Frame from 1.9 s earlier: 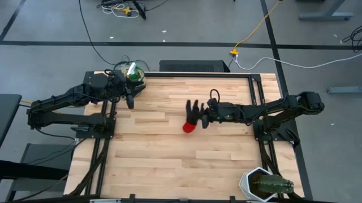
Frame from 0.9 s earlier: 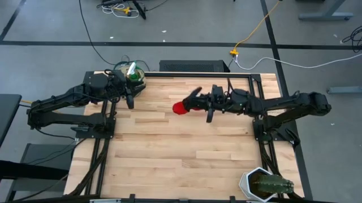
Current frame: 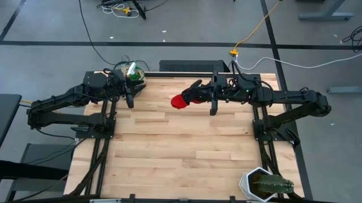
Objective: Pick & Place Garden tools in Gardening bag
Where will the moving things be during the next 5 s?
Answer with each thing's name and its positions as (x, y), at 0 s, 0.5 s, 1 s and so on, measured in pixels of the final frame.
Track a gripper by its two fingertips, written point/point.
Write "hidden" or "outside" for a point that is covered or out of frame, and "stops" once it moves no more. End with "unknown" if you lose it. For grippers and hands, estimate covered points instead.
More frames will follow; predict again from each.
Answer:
red and black gardening glove: (187, 96) (188, 99) (188, 102) stops
robot's left gripper: (144, 82)/(146, 85) (147, 82)/(148, 86) (159, 84)/(160, 88) (166, 83)/(168, 90) (173, 87)/(174, 96) (177, 88)/(176, 99) (181, 91)/(181, 101) (189, 92)/(188, 102) (193, 95)/(192, 106) stops
robot's right gripper: (192, 90)/(192, 90) (192, 95)/(192, 95) stops

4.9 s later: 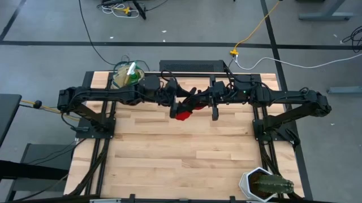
red and black gardening glove: (189, 104) (188, 104) (188, 104) (187, 104) (187, 103) (187, 103) (182, 97) (167, 85) (147, 77) (130, 74) (121, 75)
robot's left gripper: (193, 96)/(194, 107) (193, 97)/(194, 105) (193, 99)/(194, 103) (193, 100)/(194, 102) (193, 100)/(194, 102) (193, 100)/(194, 101) (190, 95)/(190, 96) (173, 83)/(174, 84) (149, 72)/(149, 73) (133, 71)/(134, 72) (125, 72)/(125, 73)
robot's right gripper: (192, 98)/(192, 98) (192, 98)/(192, 98) (192, 98)/(192, 98) (192, 98)/(192, 98) (192, 98)/(192, 98) (192, 99)/(192, 96) (194, 98)/(193, 91) (202, 89)/(203, 83) (203, 88)/(204, 85) (203, 87)/(203, 86) (204, 89)/(204, 89)

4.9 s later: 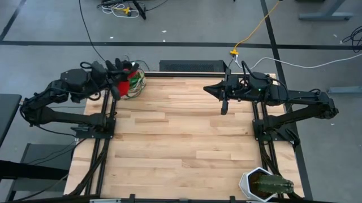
red and black gardening glove: (123, 75) (120, 76) (120, 77) (122, 75) (124, 71) (124, 67) (123, 65) (123, 64) (126, 63) (124, 64) (123, 65)
robot's left gripper: (126, 72)/(127, 73) (125, 74)/(126, 75) (123, 76)/(124, 77) (126, 74)/(126, 75) (128, 69)/(129, 70) (128, 63)/(129, 64) (124, 59)/(125, 60) (126, 59)/(127, 60) (129, 57)/(130, 58) (126, 59)/(127, 59) (125, 61)/(125, 61)

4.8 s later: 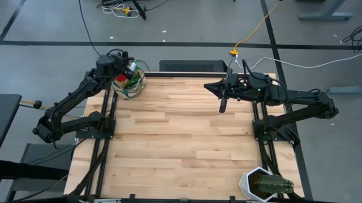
red and black gardening glove: (123, 65) (122, 63) (122, 64) (122, 65) (124, 69) (124, 71) (123, 73) stops
robot's left gripper: (125, 60)/(126, 61) (125, 58)/(126, 59) (124, 59)/(125, 60) (123, 58)/(127, 61) (122, 59)/(127, 62) (124, 59)/(129, 62) (126, 54)/(131, 57) (128, 56)/(132, 58) (145, 68)/(146, 69) (151, 75)/(151, 75) (154, 83)/(154, 83)

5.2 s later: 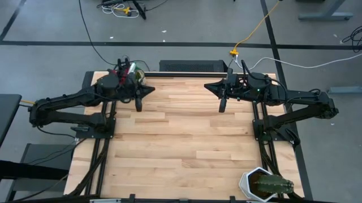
robot's left gripper: (155, 88)/(155, 88) (152, 95)/(152, 95) (152, 107)/(152, 107) (150, 115)/(150, 115) (146, 118)/(146, 118) (144, 119)/(144, 119) stops

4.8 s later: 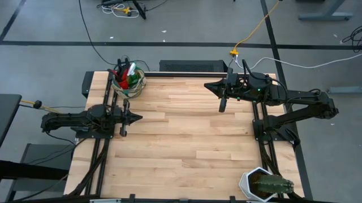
robot's right gripper: (204, 85)/(204, 85) (205, 82)/(205, 82) (213, 95)/(213, 94) (225, 111)/(225, 111) (229, 116)/(229, 116) (227, 120)/(227, 120) stops

